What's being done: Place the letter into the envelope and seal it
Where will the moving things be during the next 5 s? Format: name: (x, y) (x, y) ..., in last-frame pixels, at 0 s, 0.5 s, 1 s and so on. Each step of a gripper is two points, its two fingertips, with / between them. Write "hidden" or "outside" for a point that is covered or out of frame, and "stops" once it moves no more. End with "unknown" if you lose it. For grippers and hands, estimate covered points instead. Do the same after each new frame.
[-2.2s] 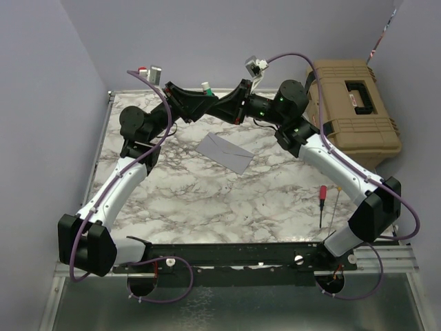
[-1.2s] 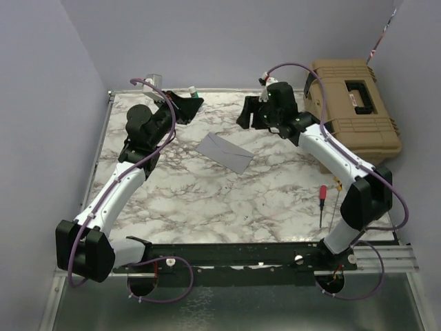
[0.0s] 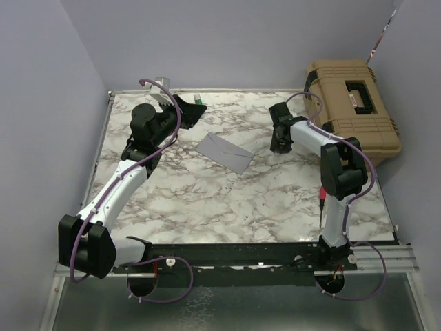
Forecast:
green and white glue stick: (200, 105) (206, 108) (214, 116) (221, 124) (225, 126) (225, 126) (228, 125) (229, 124) hidden hidden hidden
translucent glue stick cap: hidden hidden (239, 112) (233, 116) (231, 118) (233, 116) (233, 117) (234, 117) hidden hidden hidden
robot's left gripper: (204, 106)/(205, 106) (206, 108)/(207, 108) (220, 118)/(221, 119) (223, 123)/(224, 124) (230, 127)/(231, 128) (230, 124)/(230, 125) (233, 125)/(234, 126) (234, 125)/(235, 126) (233, 129)/(233, 130) (230, 131)/(231, 133) (229, 135)/(229, 136)
robot's right gripper: (276, 151)/(282, 152) (274, 149)/(277, 149) (249, 110)/(251, 110) (236, 113)/(237, 113) (235, 114)/(236, 113) (237, 112)/(238, 112) (237, 114)/(237, 113) (237, 114)/(238, 114) (236, 119)/(237, 119) (232, 124)/(233, 124) (230, 129)/(231, 129)

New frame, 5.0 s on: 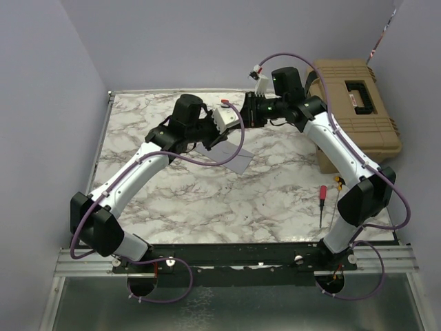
green and white glue stick: hidden hidden hidden (228, 147) (232, 152) (235, 154) (238, 154) (240, 155) (240, 154) hidden hidden
translucent glue stick cap: hidden hidden hidden (231, 140) (235, 144) (238, 146) (240, 147) hidden hidden hidden hidden
robot's left gripper: (229, 135)/(229, 136) (229, 138)/(230, 140) (230, 138)/(230, 139) (230, 146)/(231, 147) (235, 156)/(236, 157) (240, 158)/(240, 158) (243, 155)/(244, 156) (246, 156)/(246, 157) (244, 157)/(244, 158) (240, 158)/(240, 159) (235, 153)/(236, 154)
robot's right gripper: (230, 129)/(231, 128) (229, 133)/(231, 133) (231, 131)/(233, 131) (229, 114)/(240, 117) (237, 128)/(246, 129) (238, 141)/(245, 140) (240, 146)/(245, 145) (243, 144)/(245, 144) (241, 148)/(243, 147) (238, 153)/(240, 153) (235, 148)/(237, 148)

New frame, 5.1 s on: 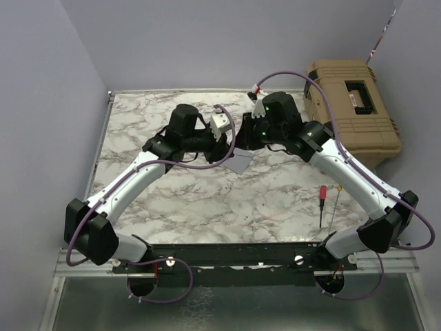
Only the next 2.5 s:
green and white glue stick: hidden (228, 152) (210, 161) (210, 167) (212, 173) (212, 173)
translucent glue stick cap: hidden (230, 145) (208, 155) (211, 165) (216, 177) (217, 177)
robot's left gripper: (234, 152)/(235, 153) (232, 154)/(233, 155) (216, 165)/(217, 165) (209, 172)/(210, 171) (206, 176)/(215, 171) (191, 155)/(211, 147)
robot's right gripper: (233, 145)/(236, 144) (233, 125)/(248, 126) (238, 144)/(253, 148) (243, 150)/(258, 153) (250, 154)/(265, 158) (269, 158)/(286, 163)

